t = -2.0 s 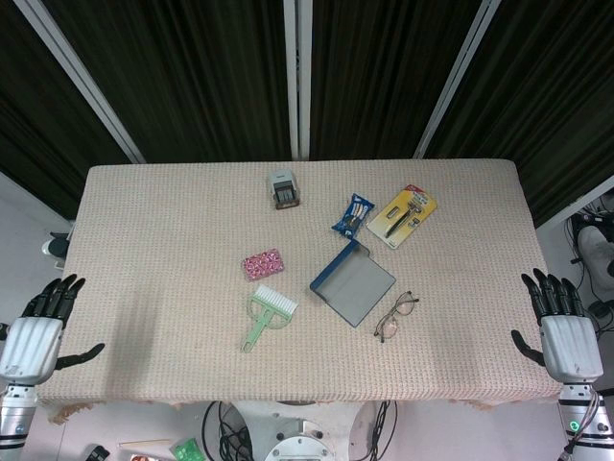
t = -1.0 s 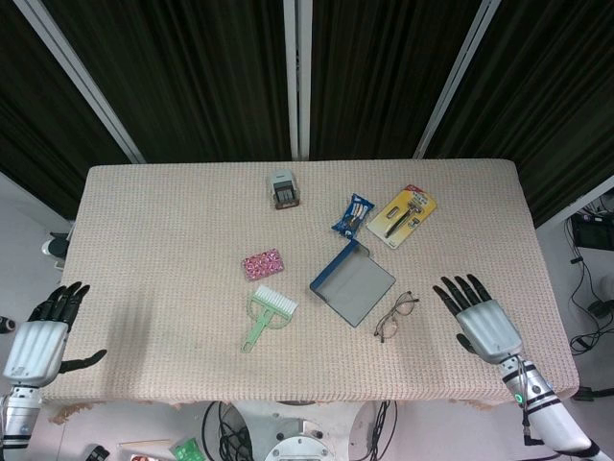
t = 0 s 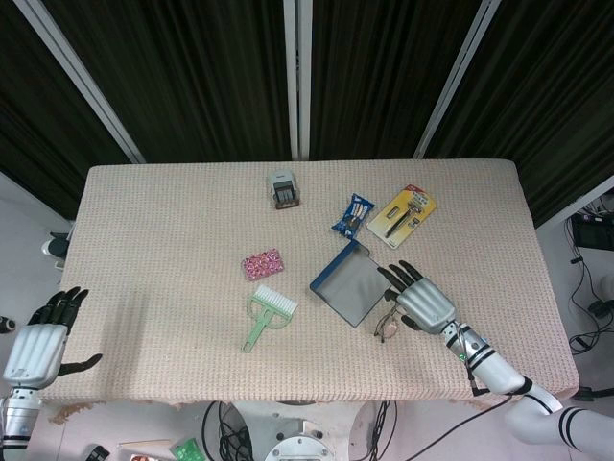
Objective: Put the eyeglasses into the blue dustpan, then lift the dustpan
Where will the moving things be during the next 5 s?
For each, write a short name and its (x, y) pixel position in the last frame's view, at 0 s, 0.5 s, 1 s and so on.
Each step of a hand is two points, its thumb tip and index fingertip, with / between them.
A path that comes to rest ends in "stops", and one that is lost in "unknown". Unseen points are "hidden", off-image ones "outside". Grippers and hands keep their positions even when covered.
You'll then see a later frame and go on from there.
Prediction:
thin-framed eyeglasses: (396, 316) (396, 316) (396, 316) (396, 316) (394, 313) (379, 299) (354, 280) (350, 276) stops
left robot hand: (102, 355)/(88, 290) (95, 354)/(85, 288) (88, 353)/(81, 287) (86, 355)/(80, 289) (86, 356)/(79, 291) (83, 357)/(75, 291) (74, 359)/(64, 293) (70, 359)/(60, 294) (71, 360)/(60, 295) (74, 362)/(64, 297) (76, 363)/(68, 298)
right robot hand: (402, 318)/(386, 297) (399, 315)/(387, 301) (396, 313)/(389, 304) (393, 311)/(388, 304) (390, 308)/(385, 301) (376, 294)/(371, 287) (352, 274)/(349, 268) (349, 271)/(346, 266) (349, 274)/(344, 265) (360, 286)/(348, 258) (370, 299)/(351, 277)

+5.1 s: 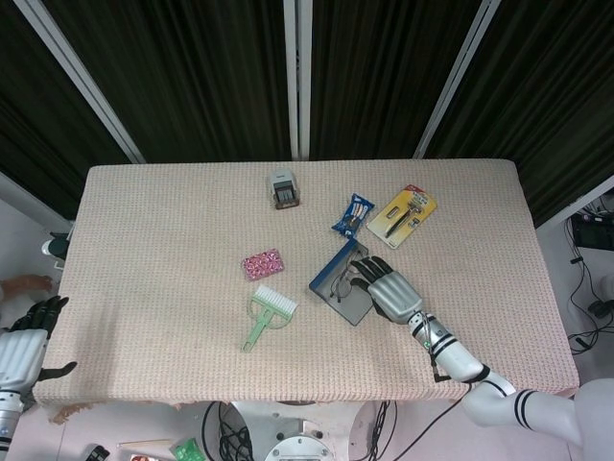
thin-framed eyeglasses: (348, 276) (345, 275) (339, 275) (339, 275) (339, 275) (337, 273) (335, 270) (337, 272) (355, 286) (379, 299) hidden
blue dustpan-like case with grey lining: (351, 281) (351, 281) (351, 281) (351, 281) (351, 281) (349, 280) (347, 278) (347, 277) (357, 284) (377, 294) (370, 290)
right robot hand: (372, 302)/(351, 282) (368, 299)/(347, 282) (361, 299)/(339, 279) (382, 302)/(355, 267) (379, 309)/(349, 267) (373, 307)/(346, 272) (365, 304)/(345, 279) (363, 300)/(347, 281) (371, 294)/(365, 286) (389, 301)/(382, 293) (376, 295)/(365, 280)

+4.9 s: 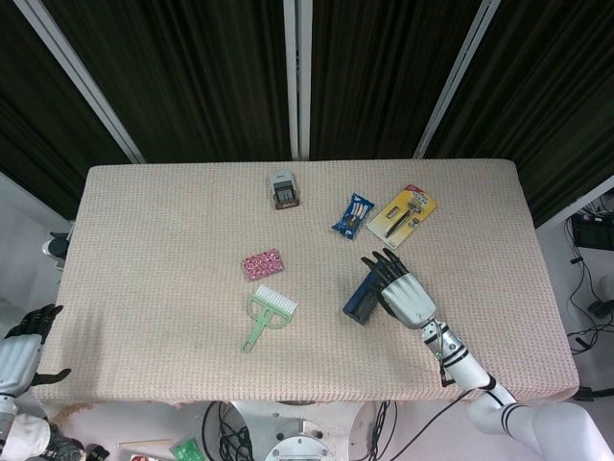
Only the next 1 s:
right robot hand: (377, 295)/(369, 285) (369, 298)/(349, 259) (421, 293)/(414, 248)

